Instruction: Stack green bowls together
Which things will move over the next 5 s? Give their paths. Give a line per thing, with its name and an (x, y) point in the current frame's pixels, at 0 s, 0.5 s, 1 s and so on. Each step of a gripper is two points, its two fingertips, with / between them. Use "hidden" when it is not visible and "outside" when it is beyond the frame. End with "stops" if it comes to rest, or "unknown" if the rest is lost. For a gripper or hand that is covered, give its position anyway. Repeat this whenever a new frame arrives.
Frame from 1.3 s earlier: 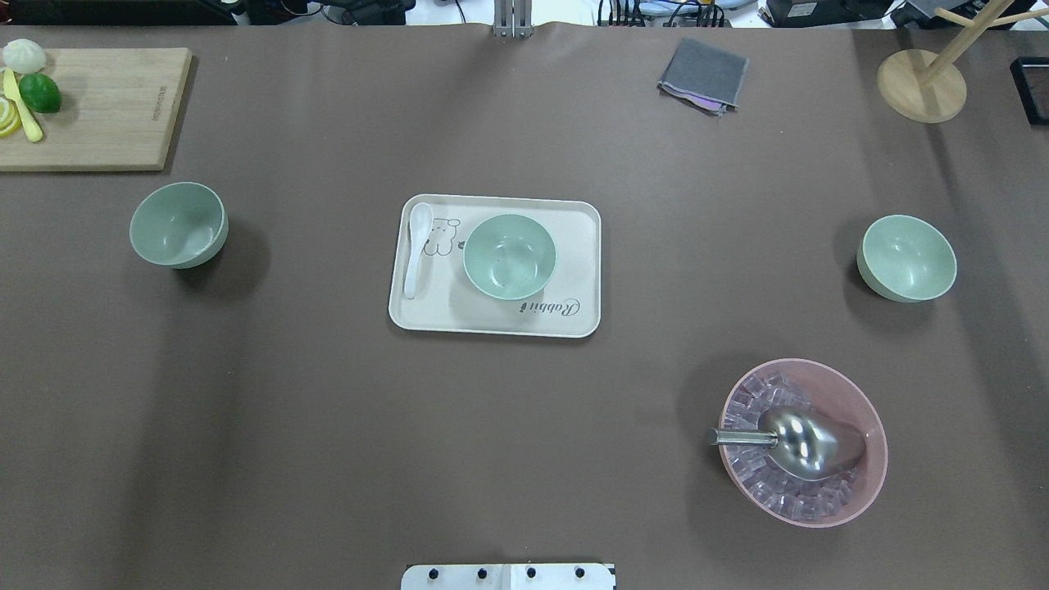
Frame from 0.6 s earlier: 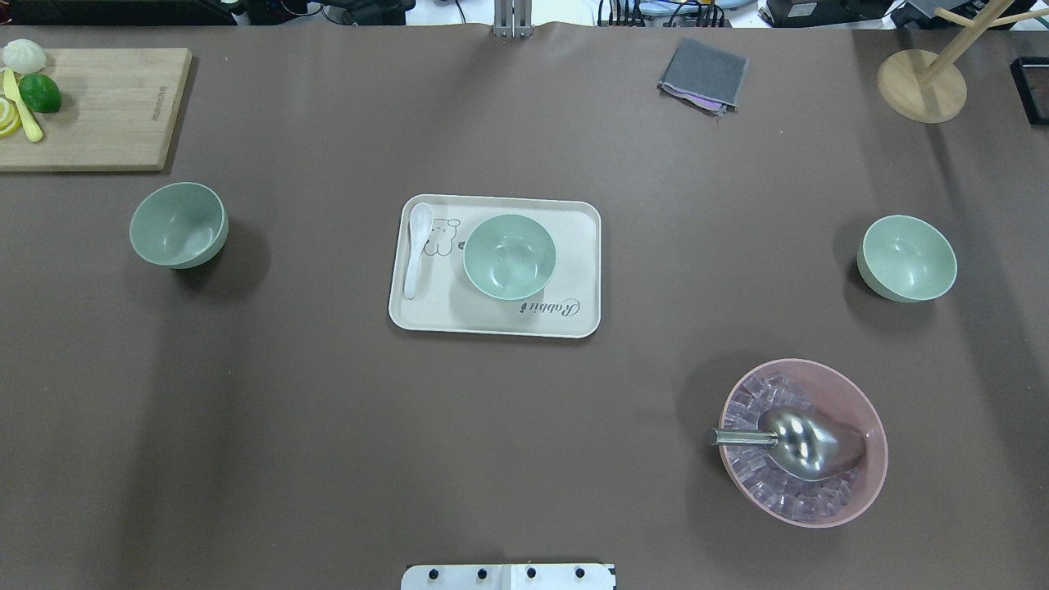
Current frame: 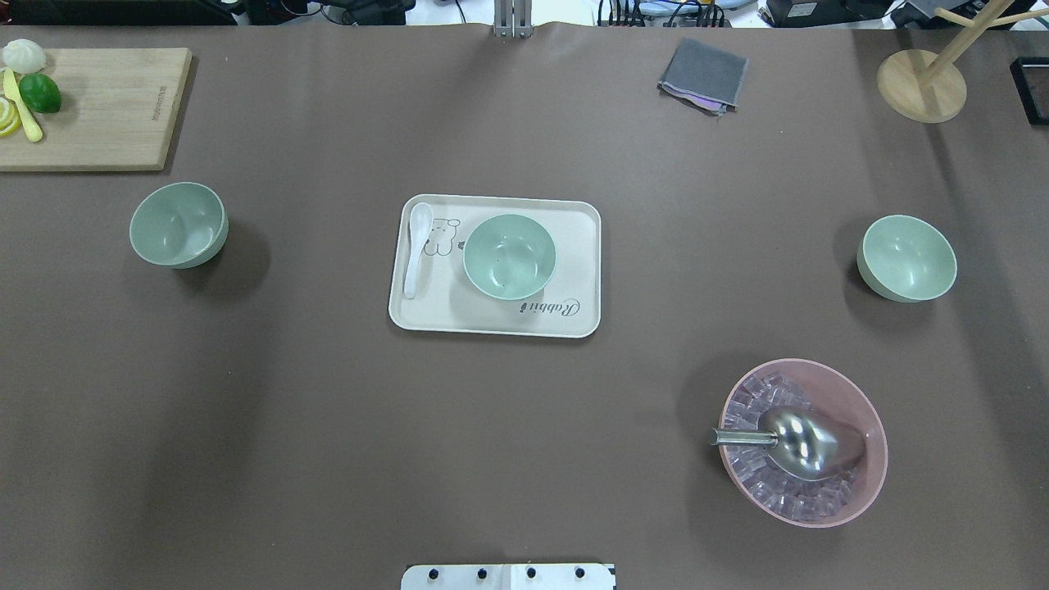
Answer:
green bowl: (906, 259) (906, 259) (906, 259) (906, 259) (906, 259) (906, 259) (906, 259) (906, 259) (904, 260) (887, 250) (788, 180)
robot's left gripper: outside outside outside outside outside outside outside outside outside outside outside/(55, 249)
robot's right gripper: outside outside outside outside outside (1000, 243)/outside (938, 244)/(989, 240) (928, 253)/(971, 249) (938, 258)/(955, 257) (931, 250)/(933, 250) (831, 193)/(834, 193)

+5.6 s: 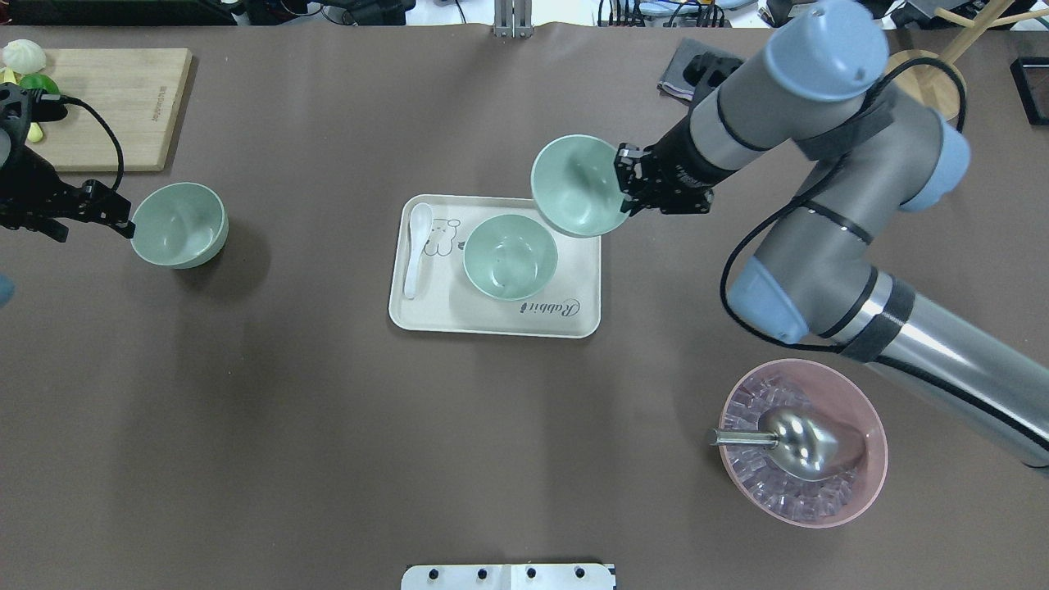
green bowl: (580, 185) (517, 220) (511, 234) (510, 245) stops
green bowl: (179, 226) (179, 226) (179, 226) (179, 226) (179, 226) (179, 226) (179, 226) (267, 208) (356, 189) (453, 202) (508, 234)
robot's left gripper: (63, 238)/(126, 235) (74, 235)/(136, 232) (77, 234)/(140, 230) (79, 234)/(142, 229) (84, 232)/(147, 226) (102, 229)/(155, 224) (125, 233)/(153, 231) (160, 222)/(162, 222) (281, 189)/(283, 188) (413, 214)/(415, 213) (465, 258)/(468, 258)
robot's right gripper: (629, 206)/(631, 208) (563, 242)/(565, 243) (558, 253)/(560, 255) (553, 253)/(559, 255) (543, 218)/(588, 243) (627, 186)/(683, 218) (647, 182)/(704, 214) (672, 174)/(729, 206) (812, 171)/(869, 195) (918, 197)/(977, 207) (926, 200)/(985, 208)

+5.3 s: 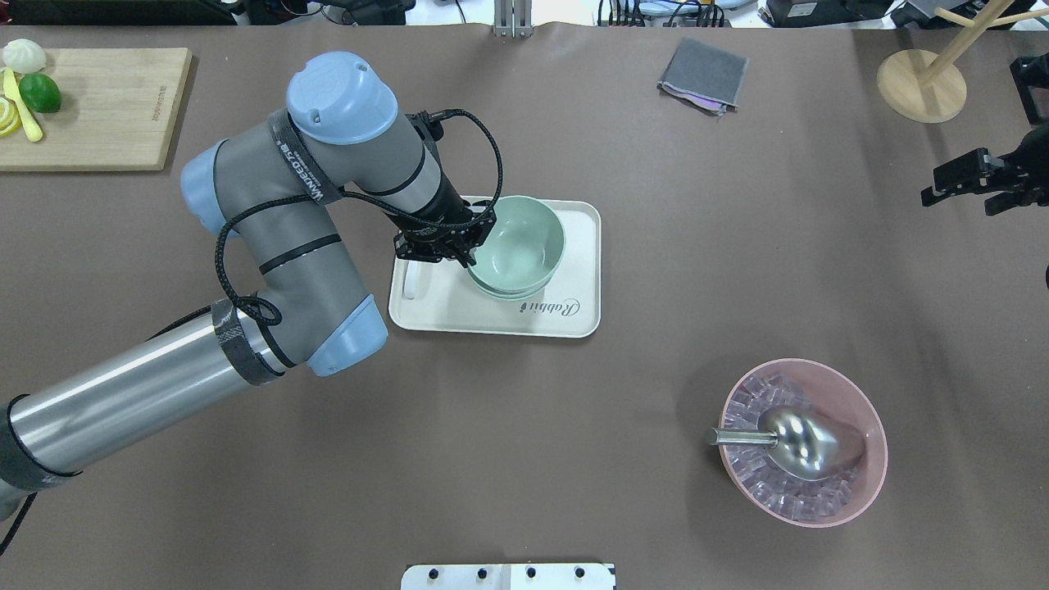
robot's left gripper: (467, 261)/(470, 260) (463, 259)/(465, 259) (437, 247)/(476, 232) (246, 201)/(311, 188) outside/(15, 201) outside outside outside outside outside outside
robot's right gripper: (926, 200)/(986, 208) (928, 200)/(987, 209) (931, 202)/(990, 211) (955, 197)/(1015, 205) (1019, 200)/outside outside outside outside outside outside outside

